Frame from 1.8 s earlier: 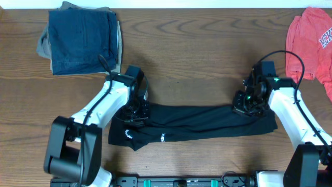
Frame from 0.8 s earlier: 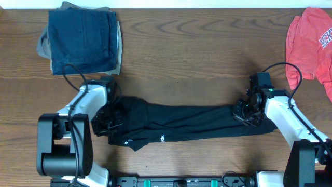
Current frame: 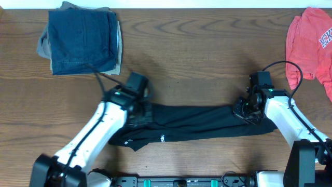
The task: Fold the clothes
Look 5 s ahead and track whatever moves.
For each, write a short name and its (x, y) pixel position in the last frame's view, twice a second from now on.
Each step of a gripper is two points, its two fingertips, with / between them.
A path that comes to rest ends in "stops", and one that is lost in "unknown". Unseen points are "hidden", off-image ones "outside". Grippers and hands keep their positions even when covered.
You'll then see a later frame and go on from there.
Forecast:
robot's left gripper: (146, 119)/(147, 119) (159, 129)/(159, 129) (135, 135)/(135, 135) (126, 130)/(126, 130) (136, 143)/(137, 143) (138, 144)/(138, 144) (136, 143)/(138, 143) (133, 132)/(134, 131) (128, 127)/(128, 127) (136, 111)/(137, 111) (178, 114)/(178, 114)
robot's right gripper: (236, 115)/(238, 116) (236, 116)/(238, 117) (236, 116)/(238, 117) (236, 116)/(238, 117) (236, 116)/(238, 117) (236, 115)/(238, 117) (235, 115)/(238, 117) (235, 115)/(238, 117) (236, 116)/(238, 118) (232, 112)/(235, 113) (216, 112)/(218, 112)

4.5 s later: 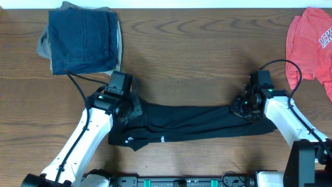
black shirt with white logo: (186, 123) (184, 123) (183, 123) (173, 121) (163, 121) (158, 121) stops
robot's left gripper: (136, 111)/(137, 111) (178, 114)/(178, 114) (191, 126)/(191, 126) (166, 118)/(166, 118) (134, 115)/(134, 115) (120, 115)/(121, 114) (118, 130)/(118, 130) (109, 133)/(109, 133) (99, 132)/(105, 129) (92, 136)/(110, 125) (92, 135)/(110, 125)
robot's right gripper: (232, 112)/(235, 113) (216, 112)/(218, 112) (213, 114)/(215, 115) (215, 122)/(215, 122) (221, 119)/(223, 120) (228, 115)/(232, 116) (233, 116)/(239, 119) (243, 120)/(243, 120) (244, 126)/(244, 126) (235, 131)/(251, 137) (228, 140)/(239, 145)

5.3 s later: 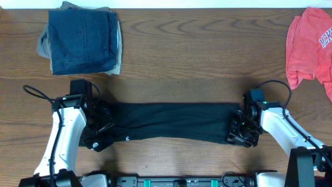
black shirt with white logo: (158, 123) (158, 123) (158, 123) (158, 123) (158, 123) (157, 121) (156, 120) (164, 115) stops
robot's right gripper: (228, 139)/(235, 143) (227, 142)/(235, 147) (227, 145)/(236, 150) (227, 142)/(234, 147) (231, 145)/(231, 145) (237, 124)/(237, 124) (242, 102)/(242, 102) (245, 68)/(245, 68) (243, 75)/(243, 75) (246, 90)/(246, 90) (244, 102)/(244, 102)

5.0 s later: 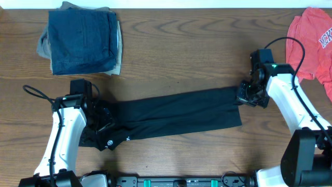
black shirt with white logo: (162, 116) (162, 116) (162, 116) (162, 116) (162, 116) (164, 118) (164, 118) (164, 118) (165, 118) (169, 118) (171, 118)
robot's left gripper: (92, 135)/(110, 125) (92, 135)/(110, 125) (101, 128)/(102, 127) (118, 123)/(118, 123) (118, 130)/(119, 129) (110, 129)/(111, 129) (99, 130)/(117, 122) stops
robot's right gripper: (245, 102)/(245, 102) (241, 102)/(250, 106) (245, 95)/(245, 96) (223, 102)/(223, 102) (225, 108)/(225, 108) (237, 109)/(239, 110) (256, 93)/(278, 106) (242, 104)/(262, 115) (230, 111)/(243, 119) (231, 119)/(231, 119) (252, 109)/(252, 109)

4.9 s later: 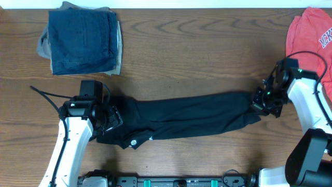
black shirt with white logo: (172, 118) (167, 118) (160, 119) (159, 119) stops
robot's right gripper: (251, 111)/(251, 111) (235, 108)/(235, 108) (207, 111)/(207, 111) (195, 119)/(195, 119) (179, 121)/(189, 120) (187, 119)/(194, 119) (198, 105)/(203, 105) (191, 101)/(197, 101) (181, 106)/(185, 106) (173, 104)/(173, 104) (197, 99)/(201, 100)

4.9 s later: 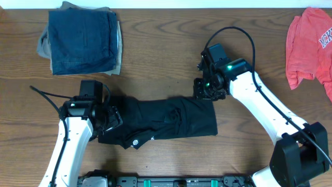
robot's left gripper: (98, 131)/(118, 122) (98, 130)/(117, 121) (98, 131)/(117, 121) (97, 132)/(119, 121) (85, 135)/(106, 119) (92, 131)/(106, 114) (93, 123)/(107, 108) (110, 124)/(125, 113) (114, 127)/(122, 121) (118, 126)/(129, 119) (122, 123)/(132, 117)
robot's right gripper: (195, 96)/(200, 97) (187, 112)/(188, 112) (172, 121)/(172, 121) (180, 104)/(189, 105) (222, 90)/(246, 99) (250, 87)/(274, 99) stops

